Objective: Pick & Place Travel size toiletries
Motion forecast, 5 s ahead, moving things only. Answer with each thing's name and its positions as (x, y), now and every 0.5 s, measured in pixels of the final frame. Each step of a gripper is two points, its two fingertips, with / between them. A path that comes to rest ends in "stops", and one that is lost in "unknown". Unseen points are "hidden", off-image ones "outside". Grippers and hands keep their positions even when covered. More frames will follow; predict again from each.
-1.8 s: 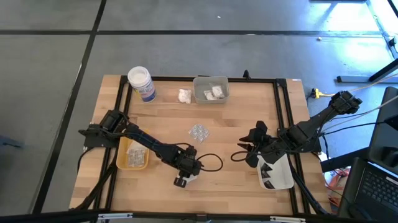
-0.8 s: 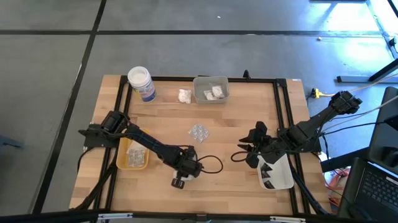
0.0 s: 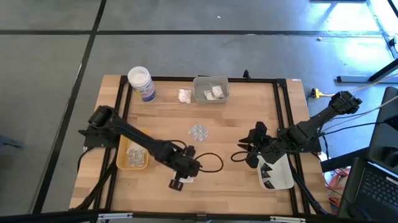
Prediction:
flat white packet: (183, 177) (178, 162) (162, 150) (147, 144) (142, 146) (141, 150) stops
robot's left gripper: (190, 175)/(190, 175) (185, 157)/(185, 157) (164, 140)/(164, 141) (146, 136)/(146, 136) (141, 139)/(141, 139) (139, 143)/(139, 143) (137, 140)/(140, 144) (146, 131)/(149, 135) (166, 126)/(168, 131) (175, 128)/(176, 134) (178, 136)/(178, 143)
robot's right gripper: (238, 145)/(239, 141) (238, 145)/(239, 141) (238, 145)/(239, 141) (238, 145)/(239, 141) (238, 145)/(239, 141) (238, 145)/(239, 141) (238, 145)/(239, 141) (238, 145)/(239, 141) (238, 145)/(239, 142) (234, 140)/(236, 135) (232, 138)/(234, 133)

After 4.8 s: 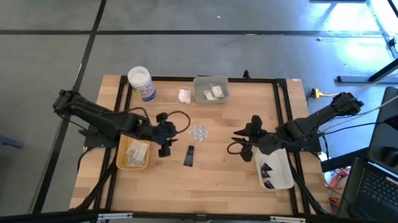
robot's left gripper: (177, 132)/(178, 139) (184, 136)/(185, 143) (186, 137)/(189, 145) (186, 125)/(190, 132) (180, 103)/(185, 108) (180, 91)/(185, 94) (176, 87)/(182, 89) (177, 93)/(182, 95) (182, 95)/(187, 97) (183, 95)/(186, 97) (182, 97)/(183, 97)

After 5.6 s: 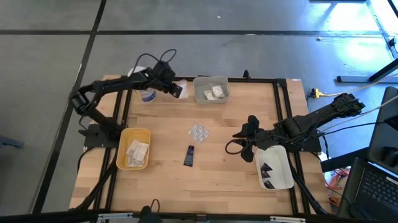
small bag of cotton balls: (182, 89) (195, 87) (202, 87) (204, 91) stops
robot's left gripper: (180, 90)/(180, 90) (190, 86)/(190, 86) (199, 86)/(199, 86) (202, 89)/(202, 89) (200, 89)/(200, 89) (201, 87)/(203, 88) (202, 90)/(203, 92) (195, 105)/(196, 108) (185, 115)/(186, 118) (179, 125)/(179, 128) (176, 135)/(176, 138)

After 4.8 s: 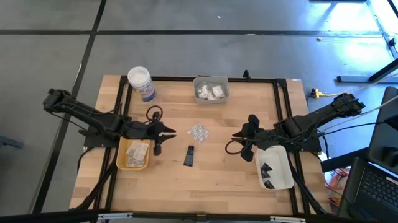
robot's left gripper: (176, 132)/(177, 135) (176, 135)/(177, 138) (176, 135)/(177, 138) (176, 137)/(176, 141) (183, 140)/(183, 144) (187, 145)/(187, 150) (188, 142)/(189, 150) (190, 137)/(193, 143) (193, 140)/(198, 145) (189, 142)/(194, 147) (191, 140)/(193, 148)
robot's right gripper: (232, 139)/(233, 136) (230, 139)/(231, 135) (224, 147)/(224, 144) (223, 157)/(223, 153) stops

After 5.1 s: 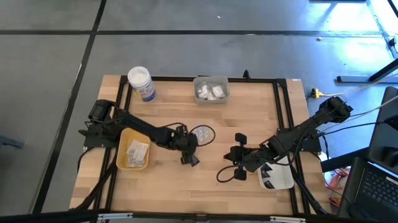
small dark tube: (190, 156) (190, 156) (190, 156) (190, 156) (191, 156) (191, 157) (192, 158) (194, 162) (196, 166) (202, 169) (209, 171)
robot's left gripper: (192, 141)/(194, 150) (189, 149)/(184, 158) (186, 152)/(178, 159) (188, 147)/(180, 153) (189, 147)/(181, 153) (188, 148)/(183, 152) (191, 147)/(187, 152) (192, 147)/(189, 152) (192, 157)/(189, 161) (199, 167)/(196, 171) (203, 171)/(199, 174)
robot's right gripper: (224, 157)/(224, 156) (224, 157)/(224, 156) (224, 157)/(224, 156) (224, 158)/(224, 157) (224, 158)/(224, 157) (224, 159)/(224, 158) (224, 159)/(224, 158) (224, 159)/(224, 158) (224, 170)/(224, 170) (221, 173)/(221, 172) (223, 177)/(221, 169)

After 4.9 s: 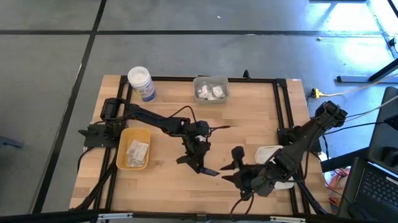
small dark tube: (209, 172) (210, 171) (211, 171) (213, 169) (215, 168) (215, 168) (215, 167) (215, 168) (214, 169) (221, 170) (243, 154)
robot's left gripper: (203, 170)/(199, 173) (207, 171)/(202, 174) (208, 169)/(203, 172) (210, 167)/(206, 170) (209, 169)/(205, 171) (210, 168)/(206, 171) (210, 168)/(206, 171) (210, 168)/(206, 170) (210, 168)/(206, 171) (210, 166)/(202, 170) (210, 157)/(205, 160)
robot's right gripper: (222, 177)/(221, 169) (223, 176)/(221, 166) (220, 170)/(219, 162) (221, 175)/(220, 168) (222, 172)/(221, 165) (222, 171)/(222, 167) (222, 170)/(221, 168) (221, 171)/(221, 168) (221, 170)/(221, 170) (228, 169)/(228, 169) (248, 153)/(248, 153)

